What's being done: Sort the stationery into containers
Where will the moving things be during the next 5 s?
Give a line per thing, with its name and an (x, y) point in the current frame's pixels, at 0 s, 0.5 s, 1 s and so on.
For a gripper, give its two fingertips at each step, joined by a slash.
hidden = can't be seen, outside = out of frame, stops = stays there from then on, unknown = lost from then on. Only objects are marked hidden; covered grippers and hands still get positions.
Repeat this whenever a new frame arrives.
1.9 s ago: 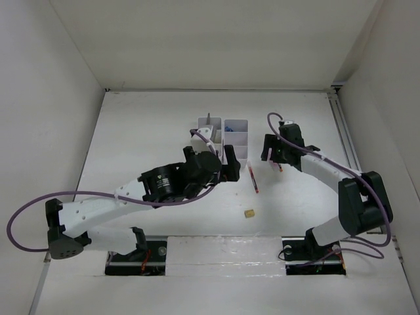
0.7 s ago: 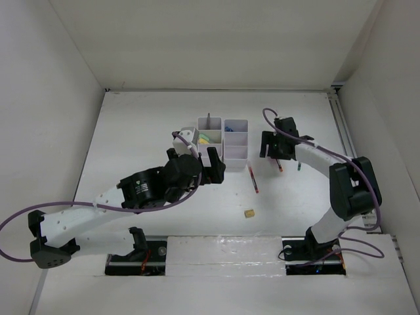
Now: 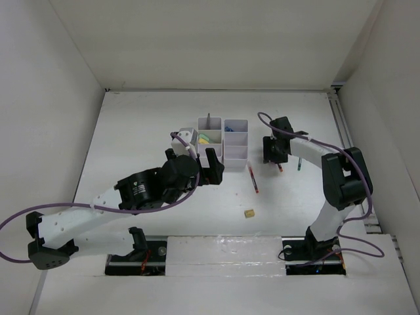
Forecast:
purple highlighter: (271, 156) (271, 156) (255, 144) hidden hidden hidden hidden hidden hidden hidden hidden
robot's left gripper: (196, 165)/(223, 166) (193, 163)/(220, 164) (221, 158)/(248, 161) (230, 147)/(257, 150) (247, 150)/(251, 150) (219, 127)/(222, 126) (187, 117)/(190, 114) (195, 120)/(197, 119) (199, 124)/(202, 123) (197, 127)/(206, 121) (194, 115)/(217, 102)
robot's right gripper: (265, 162)/(275, 162) (267, 162)/(272, 162) (256, 156)/(260, 155) (246, 167)/(249, 164) (245, 172)/(248, 169) (245, 166)/(261, 159) (248, 174)/(264, 166) (249, 181)/(264, 171) (248, 185)/(262, 174) (248, 188)/(260, 176) (247, 180)/(263, 173)

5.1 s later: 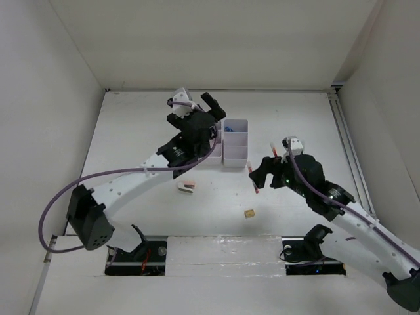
red pen: (253, 177) (253, 177) (253, 177) (252, 177) (256, 174) (251, 167) (238, 171) (230, 173) (226, 162) (227, 141) (236, 137)
robot's left gripper: (191, 114)/(214, 100) (178, 145)/(201, 135) (170, 149)/(193, 139) (170, 149)/(193, 140) (171, 149)/(194, 140) (192, 145)/(214, 141) (216, 149)/(236, 151) (234, 154)/(237, 154) (231, 148)/(232, 148) (221, 117)/(223, 117) (231, 109)/(233, 109)
robot's right gripper: (249, 174)/(268, 171) (248, 175)/(263, 173) (245, 180)/(257, 178) (251, 180)/(252, 180) (254, 180)/(255, 180) (251, 169)/(252, 169) (238, 172)/(239, 171) (229, 175)/(230, 174) (226, 170)/(246, 167) (246, 171)/(267, 171) (253, 174)/(273, 175)

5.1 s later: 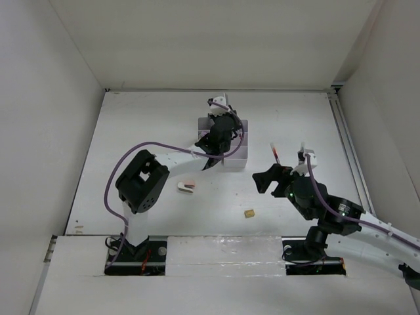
red pen: (238, 136) (234, 144) (234, 144) (234, 144) (234, 144) (234, 144) hidden hidden hidden (234, 144) (234, 144)
orange pen: (276, 157) (276, 157) (276, 157) (276, 157) (275, 158) (269, 159) (249, 157) (236, 163) (237, 148) (239, 139) (236, 140)
robot's left gripper: (232, 111)/(234, 110) (225, 115)/(245, 111) (213, 114)/(238, 109) (186, 130)/(210, 127) (192, 133)/(217, 132) (201, 136)/(224, 136) (230, 148)/(249, 151) (244, 148)/(245, 148) (242, 130)/(243, 130) (238, 112)/(240, 112) (226, 116)/(246, 114)
robot's right gripper: (254, 174)/(274, 175) (263, 170)/(284, 177) (270, 149)/(292, 154) (272, 158)/(284, 160) (276, 162)/(278, 162) (269, 164)/(270, 164) (247, 164)/(247, 163) (236, 170)/(237, 169) (251, 162)/(272, 164) (257, 167)/(277, 170) (263, 167)/(283, 172)

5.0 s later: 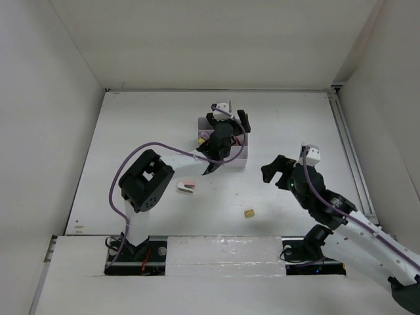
green pen: (301, 156) (301, 156) (300, 155) (299, 153) (287, 149) (261, 145) (242, 154) (240, 147) (238, 140) hidden hidden
robot's left gripper: (226, 116)/(246, 114) (227, 105)/(251, 104) (217, 123)/(241, 123) (212, 127)/(236, 127) (215, 128)/(239, 129) (240, 141)/(260, 144) (255, 137)/(255, 137) (238, 115)/(239, 115) (232, 116)/(232, 116) (235, 111)/(236, 110) (225, 115)/(247, 108)
robot's right gripper: (263, 167)/(283, 172) (281, 153)/(302, 163) (299, 156)/(315, 165) (298, 157)/(302, 159) (287, 156)/(287, 156) (260, 149)/(261, 149) (239, 160)/(247, 154) (251, 159)/(268, 156) (256, 166)/(274, 164) stops

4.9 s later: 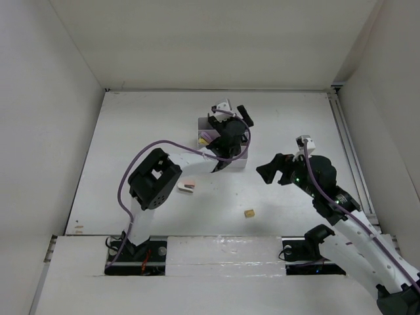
robot's left gripper: (226, 116)/(244, 109) (213, 89)/(240, 79) (169, 139)/(195, 129) (158, 153)/(185, 147) (157, 162)/(184, 159) stops
robot's right gripper: (257, 168)/(274, 166) (245, 181)/(265, 179) (238, 195)/(262, 196) (237, 207)/(258, 207) (239, 213)/(255, 212) (242, 211)/(249, 211) (227, 174)/(234, 174) (237, 144)/(244, 144) (234, 149)/(241, 149) stops

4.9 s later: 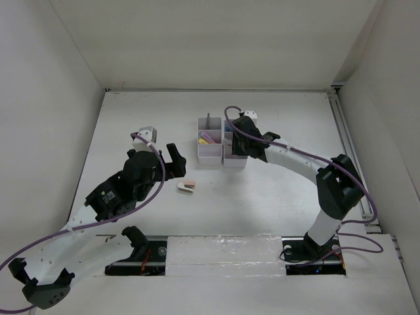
pink and white stapler: (186, 187) (186, 187) (186, 187) (186, 187) (186, 187) (186, 187) (186, 186) (197, 187) (210, 179) (216, 173) (216, 174)
robot's left gripper: (158, 162)/(184, 159) (159, 162)/(184, 159) (158, 161)/(184, 159) (145, 163)/(170, 156) (147, 163)/(173, 156) (146, 163)/(171, 156) (146, 163)/(171, 156) (168, 169)/(189, 163) (196, 167)/(212, 165) (208, 169)/(214, 168) (212, 168)/(215, 167)
robot's right gripper: (235, 149)/(242, 149) (232, 150)/(243, 150) (220, 155)/(232, 153) (190, 194)/(205, 178) (183, 195)/(193, 176) (187, 196)/(194, 181) (188, 192)/(191, 187) (195, 188)/(201, 183) (210, 183)/(217, 179) (210, 179)/(216, 176) (209, 180)/(217, 175)

